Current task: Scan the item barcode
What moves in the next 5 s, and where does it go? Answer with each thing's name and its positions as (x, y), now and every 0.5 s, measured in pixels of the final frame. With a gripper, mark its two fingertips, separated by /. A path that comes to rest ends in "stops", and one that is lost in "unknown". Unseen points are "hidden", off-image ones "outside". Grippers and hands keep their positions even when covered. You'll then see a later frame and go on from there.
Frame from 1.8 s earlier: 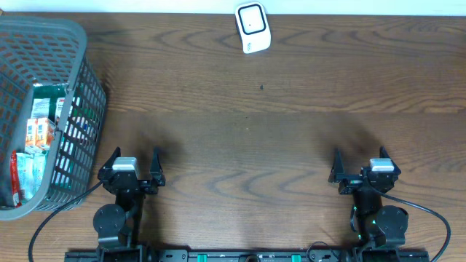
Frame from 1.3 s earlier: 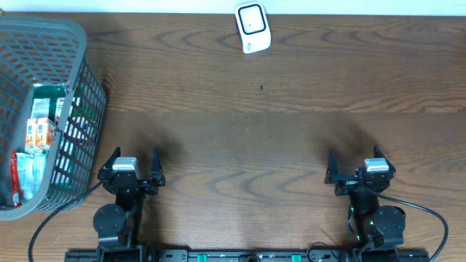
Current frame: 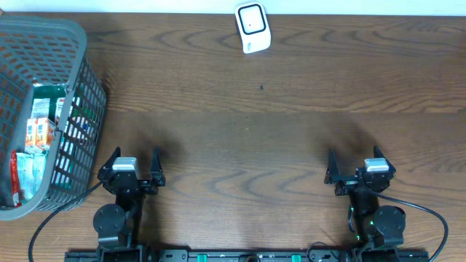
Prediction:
robot's left gripper: (121, 148)/(155, 148) (124, 146)/(160, 149) (98, 130)/(141, 131) (63, 71)/(109, 67) (12, 64)/(60, 58) outside outside/(34, 103) (11, 128)/(47, 111) (18, 132)/(53, 117) (24, 137)/(58, 124) (28, 138)/(59, 126)

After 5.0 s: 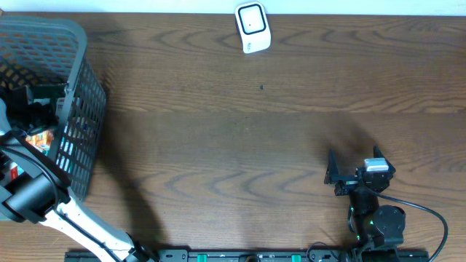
orange and white twin pack: (40, 135) (40, 135) hidden hidden (165, 88) (252, 117) (271, 124) (270, 119) stops
robot's left gripper: (28, 138)/(59, 126) (37, 136)/(52, 130) (7, 109)/(20, 103) outside (175, 86)/(189, 86) (256, 116)/(268, 118) (265, 121)/(276, 123) (265, 116)/(276, 118) (263, 118)/(277, 120) (258, 118)/(282, 121) (255, 115)/(281, 120)

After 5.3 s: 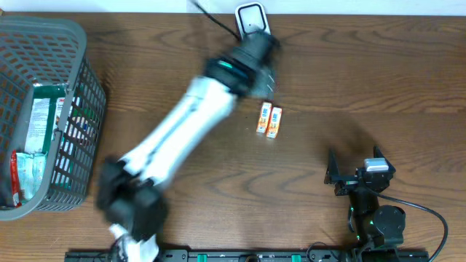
jar with green lid: (80, 126) (80, 126) (80, 126) (80, 126) (80, 126) (78, 126) (77, 125) (76, 124) (49, 106) hidden (126, 95)
robot's left gripper: (228, 72)/(259, 75) (19, 75)/(60, 47) outside/(20, 76) (32, 124)/(66, 103) (58, 127)/(86, 110) (65, 134)/(90, 118) (66, 132)/(88, 119) (72, 139)/(91, 127) (6, 96)/(32, 80) outside/(30, 55) (140, 96)/(171, 95)

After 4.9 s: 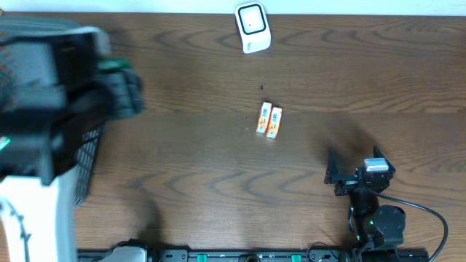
jar with green lid: (109, 89) (195, 122) (229, 135) (229, 135) (229, 135) (229, 135) (232, 136) (234, 137) (237, 137) (232, 137) (231, 137)
robot's left gripper: (115, 90)/(148, 86) (209, 128)/(232, 131) (216, 137)/(240, 141) (213, 135)/(240, 139) (206, 127)/(231, 130) (198, 127)/(210, 128) (205, 134)/(216, 135) (210, 137)/(221, 137) (213, 139)/(224, 139) (214, 135)/(226, 135) (214, 133)/(228, 134)

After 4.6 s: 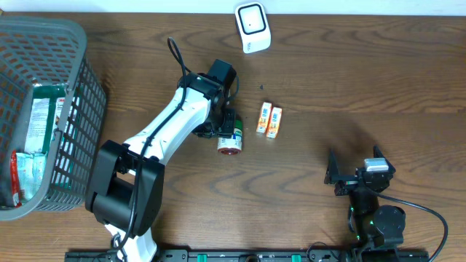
robot's left gripper: (214, 134)/(226, 135) (214, 133)/(228, 134) (217, 135)/(231, 136) (217, 134)/(239, 137) (215, 132)/(237, 137) (215, 137)/(239, 141) (219, 135)/(242, 140) (220, 138)/(241, 142) (222, 139)/(246, 145) (226, 140)/(246, 146) (212, 137)/(233, 140)

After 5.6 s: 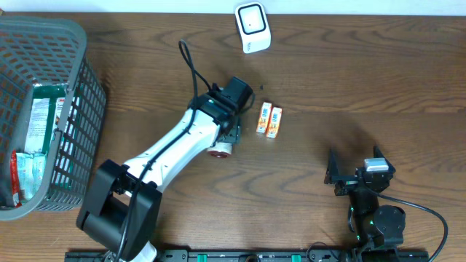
jar with green lid: (222, 138) (218, 140) (222, 142) (224, 142) (226, 143) (224, 142) hidden hidden (235, 143) stops
robot's left gripper: (200, 127)/(227, 131) (210, 130)/(238, 136) (210, 138)/(238, 145) (211, 137)/(239, 146) (210, 141)/(236, 150) (209, 142)/(230, 148) (196, 134)/(219, 139) (211, 139)/(233, 142) (221, 145)/(247, 148) (218, 141)/(249, 144) (178, 105)/(215, 104)

